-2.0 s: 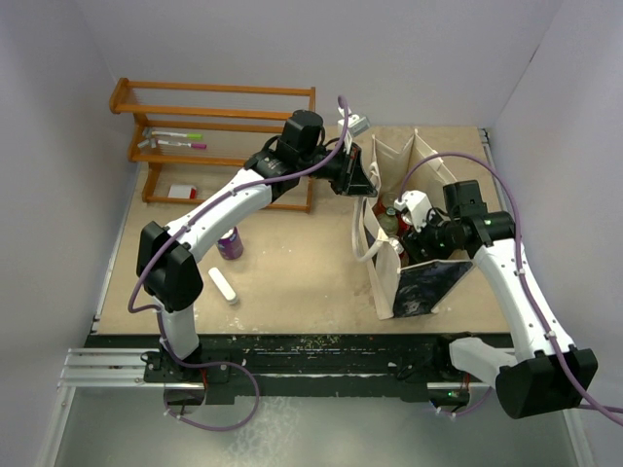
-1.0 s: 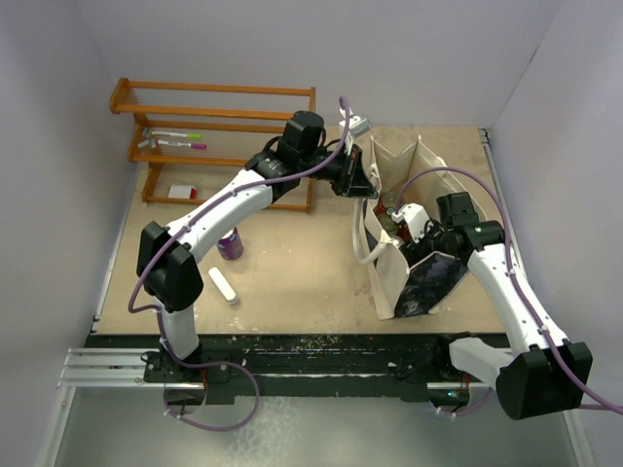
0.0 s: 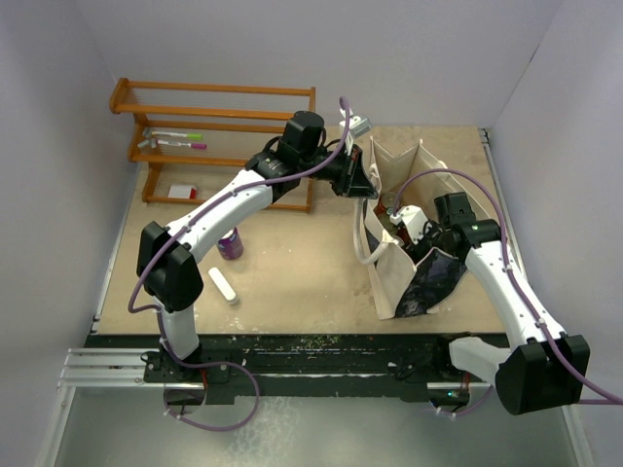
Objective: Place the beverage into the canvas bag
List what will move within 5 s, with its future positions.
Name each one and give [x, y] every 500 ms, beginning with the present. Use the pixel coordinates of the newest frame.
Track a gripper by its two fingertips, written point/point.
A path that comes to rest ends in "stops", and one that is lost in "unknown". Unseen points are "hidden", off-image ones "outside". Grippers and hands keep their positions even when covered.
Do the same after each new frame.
purple soda can: [228, 240] [228, 240] [228, 240] [228, 240] [228, 240] [228, 240] [228, 240] [228, 240] [240, 245] [291, 272] [303, 277]
robot's left gripper: [377, 194]/[377, 194] [377, 194]/[377, 194] [377, 194]/[377, 194] [377, 193]/[377, 193] [374, 191]/[380, 201] [304, 147]/[318, 178] [215, 189]/[241, 207] [214, 223]/[237, 238] [240, 234]/[252, 246] [291, 256]/[296, 275] [302, 260]/[307, 282]
robot's right gripper: [416, 276]/[431, 259] [417, 276]/[434, 256] [418, 270]/[436, 247] [411, 242]/[432, 219] [409, 197]/[435, 173] [399, 181]/[423, 153] [394, 183]/[417, 155] [394, 187]/[416, 159] stops

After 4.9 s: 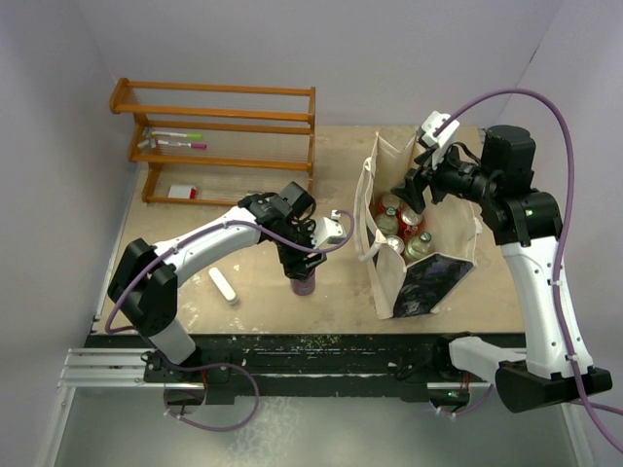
purple soda can: [303, 277] [303, 278] [304, 278] [304, 278] [302, 277] [302, 277] [302, 279] [298, 238] [333, 200] [367, 213] [402, 225]
robot's left gripper: [302, 260]/[306, 280] [303, 261]/[307, 289] [263, 210]/[277, 235] [203, 190]/[228, 199] [205, 187]/[229, 198] [205, 188]/[229, 198] [205, 190]/[229, 200] [224, 178]/[248, 195] [242, 161]/[263, 180] [274, 167]/[290, 189] [283, 167]/[298, 189]
robot's right gripper: [392, 187]/[414, 160] [389, 189]/[409, 162] [347, 194]/[360, 162] [303, 263]/[302, 229] [309, 286]/[308, 256] [302, 287]/[301, 264] [303, 289]/[301, 267] [302, 255]/[299, 223] [345, 202]/[353, 170] [413, 197]/[434, 173] [412, 231]/[429, 209]

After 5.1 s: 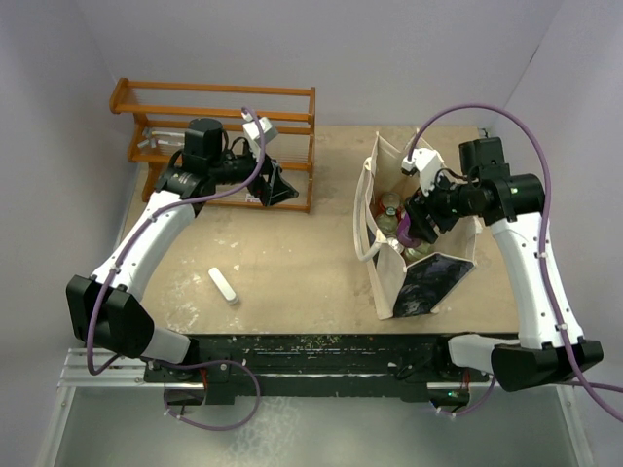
purple soda can: [411, 229] [410, 242] hidden hidden hidden hidden hidden hidden hidden hidden hidden
robot's left gripper: [284, 170]/[298, 192] [283, 171]/[298, 193] [284, 171]/[298, 193] [283, 173]/[298, 195] [283, 173]/[297, 195] [283, 175]/[297, 196] [285, 177]/[299, 198] [298, 178]/[311, 200] [369, 187]/[380, 200] [387, 198]/[396, 201] [391, 207]/[391, 207]
robot's right gripper: [409, 232]/[425, 212] [406, 252]/[418, 231] [401, 271]/[410, 249] [403, 280]/[412, 257] [401, 275]/[411, 252] [412, 279]/[423, 256] [411, 282]/[423, 260] [410, 280]/[422, 259] [412, 279]/[426, 258] [413, 279]/[426, 258] [414, 274]/[428, 253]

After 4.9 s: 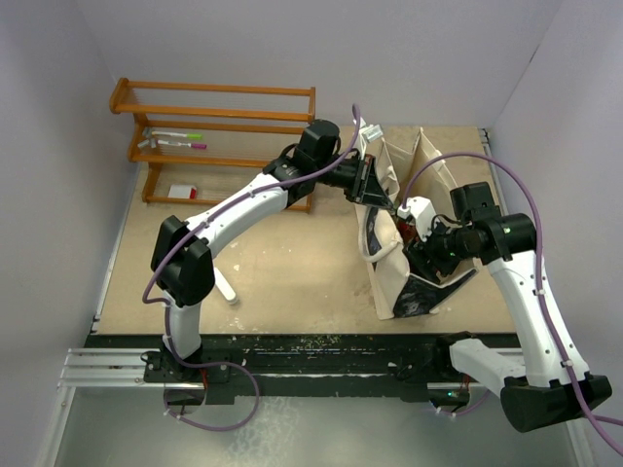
robot's right gripper: [412, 279]/[426, 259] [420, 260]/[436, 238] [424, 266]/[441, 245] [417, 275]/[433, 255] [413, 279]/[429, 259] [417, 277]/[434, 257] [429, 275]/[448, 256] [426, 275]/[445, 255] [438, 259]/[459, 240] [430, 268]/[450, 250] [428, 266]/[447, 248]

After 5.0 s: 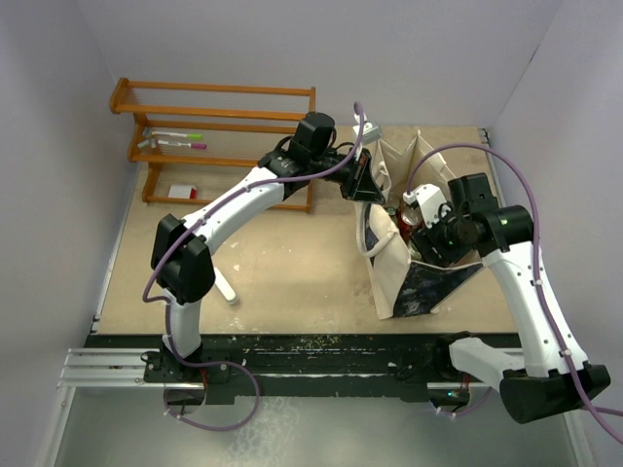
canvas bag: [417, 230] [415, 228] [412, 226] [409, 227] stops
robot's left gripper: [385, 199]/[385, 199] [379, 202]/[379, 202] [375, 204]/[375, 204] [369, 214]/[369, 214] [370, 224]/[370, 224] [372, 221]/[372, 221] [373, 221]/[373, 221] [374, 220]/[374, 220] [375, 218]/[375, 218] [376, 212]/[376, 212] [376, 210]/[376, 210]
robot's right gripper: [428, 263]/[447, 245] [424, 230]/[446, 212] [415, 218]/[437, 200] [419, 213]/[443, 197] [421, 231]/[444, 215] [421, 197]/[448, 185] [408, 183]/[433, 172] [405, 191]/[429, 182] [404, 194]/[426, 185] [398, 194]/[419, 184] [396, 197]/[415, 185]

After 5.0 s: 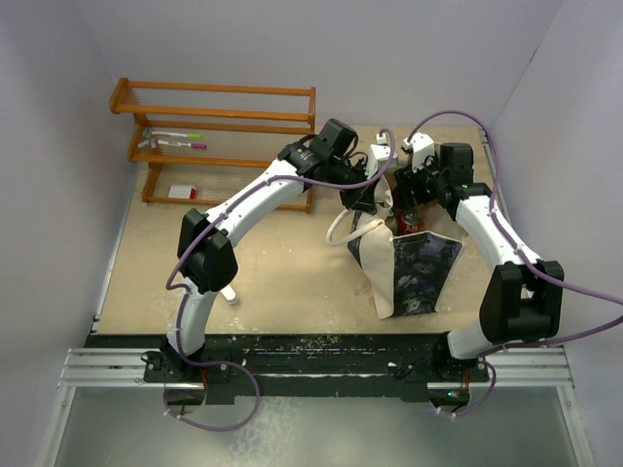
robot's left gripper: [376, 210]/[376, 210] [376, 209]/[376, 209] [376, 208]/[376, 208] [377, 207]/[377, 207] [369, 180]/[377, 198] [363, 131]/[376, 158] [377, 121]/[392, 144] [385, 130]/[397, 148] [390, 146]/[391, 147] [379, 146]/[379, 146] [372, 143]/[372, 143]

